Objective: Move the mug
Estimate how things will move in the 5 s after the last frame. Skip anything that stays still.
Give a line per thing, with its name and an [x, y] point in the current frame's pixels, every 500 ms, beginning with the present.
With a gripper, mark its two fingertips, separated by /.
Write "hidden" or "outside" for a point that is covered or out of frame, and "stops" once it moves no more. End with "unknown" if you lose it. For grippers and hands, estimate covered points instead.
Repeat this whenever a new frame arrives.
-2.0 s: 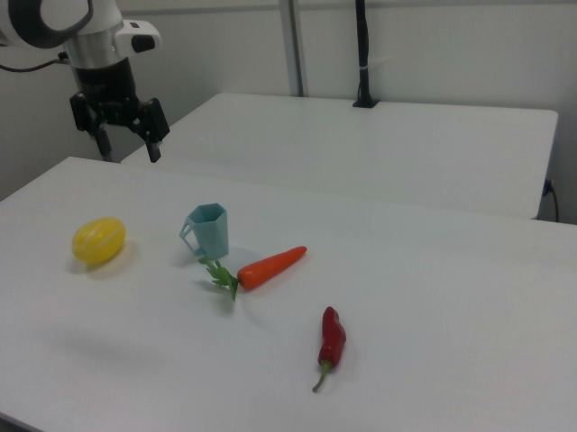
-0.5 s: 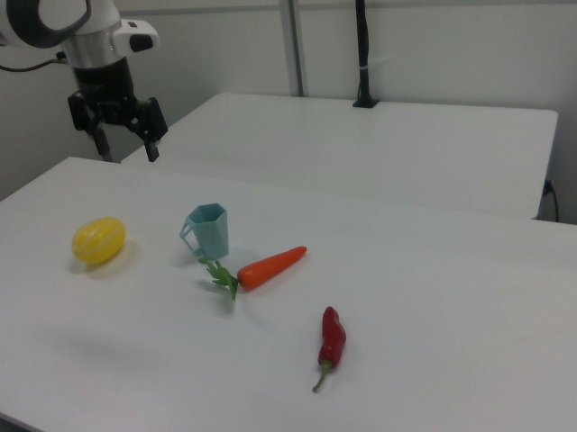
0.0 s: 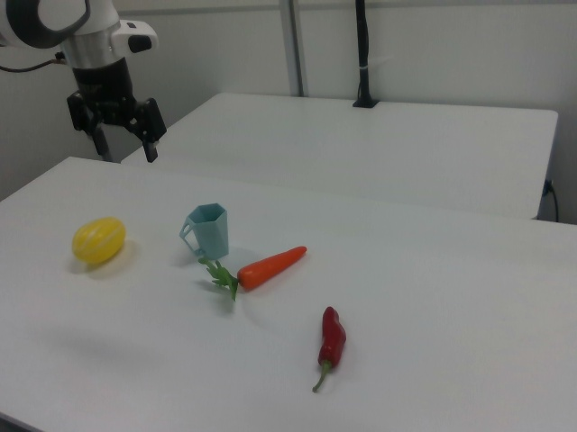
gripper: [151, 160]/[107, 153] [156, 165]/[120, 152] [167, 191]/[141, 175] [178, 204]/[156, 185] [186, 219]/[169, 198] [192, 230]/[176, 211] [197, 241]/[181, 224] [197, 245]/[182, 231] [198, 246]/[186, 236] [196, 245]/[189, 239] [196, 244]/[191, 239]

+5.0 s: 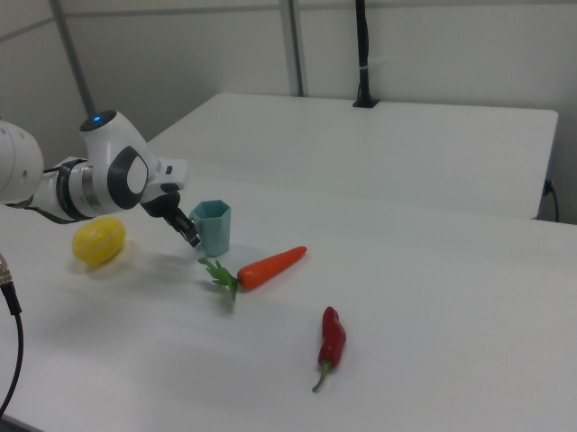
light blue hexagonal mug: [210, 228] [209, 208] [209, 188] [200, 178] [183, 196] [179, 239] [175, 282] [175, 302] stops
gripper: [196, 244]/[191, 239] [196, 239]/[191, 235] [197, 207]/[192, 203] [186, 192]/[181, 188] [158, 204]/[149, 201] [149, 246]/[138, 245] [154, 303]/[144, 301] [172, 316]/[161, 314] [178, 319]/[152, 315] [179, 305]/[141, 295] [150, 208]/[114, 197]

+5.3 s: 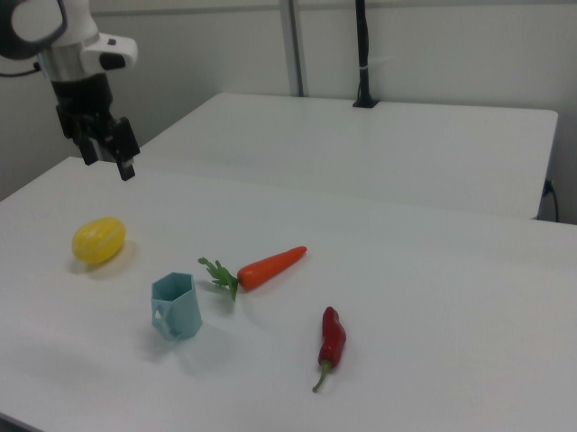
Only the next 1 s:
gripper: [129, 179]/[95, 165] [141, 167]/[101, 157] [175, 165]/[133, 155]

